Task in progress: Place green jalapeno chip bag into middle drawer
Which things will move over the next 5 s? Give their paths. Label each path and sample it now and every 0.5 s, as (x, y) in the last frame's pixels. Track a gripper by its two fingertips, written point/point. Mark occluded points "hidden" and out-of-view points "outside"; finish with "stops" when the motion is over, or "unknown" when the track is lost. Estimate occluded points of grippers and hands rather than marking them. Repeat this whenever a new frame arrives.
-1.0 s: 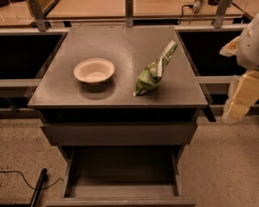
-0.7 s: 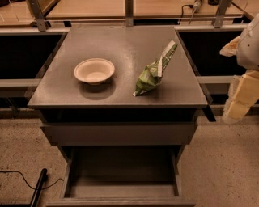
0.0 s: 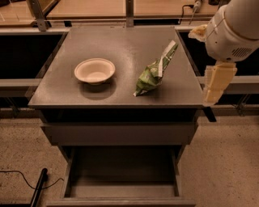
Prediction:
green jalapeno chip bag: (155, 72) (154, 72) (153, 73) (152, 74) (155, 79) (190, 91) (199, 103) (196, 109) (184, 119) (161, 137) (146, 151)
robot gripper: (207, 104)/(189, 35) (181, 93)/(155, 42) (157, 83)/(143, 59) (150, 79)/(148, 70) (152, 77)/(150, 70) (190, 89)/(189, 83) (200, 101)/(198, 95) (197, 107)/(196, 101) (187, 119)/(187, 113) (165, 138)/(165, 132) (151, 150)/(151, 145)

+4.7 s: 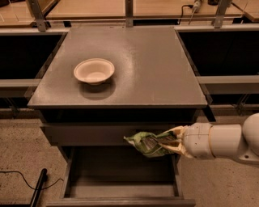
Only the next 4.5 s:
green jalapeno chip bag: (153, 144) (142, 154) (129, 171) (119, 184) (118, 182) (118, 177) (119, 173) (120, 182) (123, 179) (127, 177)
robot gripper: (158, 144)/(158, 139) (148, 154)/(148, 148) (135, 171)/(136, 166) (125, 185)/(126, 179) (122, 183)/(123, 178) (123, 178)/(123, 173) (123, 173)/(123, 169) (124, 182)/(124, 178) (126, 194)/(126, 168) (129, 205)/(129, 158)

